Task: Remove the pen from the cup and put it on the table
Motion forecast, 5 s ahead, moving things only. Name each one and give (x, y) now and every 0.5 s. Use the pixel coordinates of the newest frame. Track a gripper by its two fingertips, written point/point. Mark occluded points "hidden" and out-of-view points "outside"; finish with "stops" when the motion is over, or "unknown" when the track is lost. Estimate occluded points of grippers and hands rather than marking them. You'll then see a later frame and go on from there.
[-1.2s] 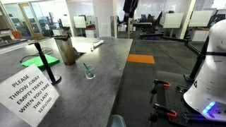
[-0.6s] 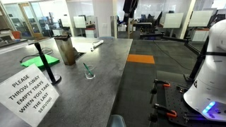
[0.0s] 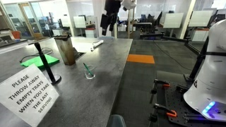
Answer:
green pen: (88, 69) (88, 69) (88, 69) (88, 69) (88, 69) (88, 69) (88, 69) (88, 68) (87, 66) (86, 64) (86, 58)
gripper: (109, 31)/(103, 35) (94, 45)/(87, 49) (93, 53)/(88, 57) (92, 60)/(89, 63) (91, 64)/(88, 67) (91, 65)/(88, 68) (91, 67)/(88, 70) (90, 69)/(89, 70) (89, 69)/(89, 70) (86, 63)/(86, 64) (85, 57)/(84, 57)

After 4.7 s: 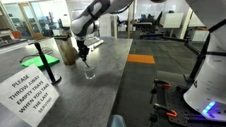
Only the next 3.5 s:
green pen: (84, 61) (87, 57) (98, 61) (105, 66) (104, 71) (104, 73) (104, 76) (103, 77)
gripper: (85, 61)/(84, 61) (87, 56)/(87, 57) (99, 61)/(99, 62) (106, 65)/(107, 66) (105, 70)/(106, 71) (103, 71)/(106, 73) (97, 64)/(104, 69) (94, 52)/(98, 57)

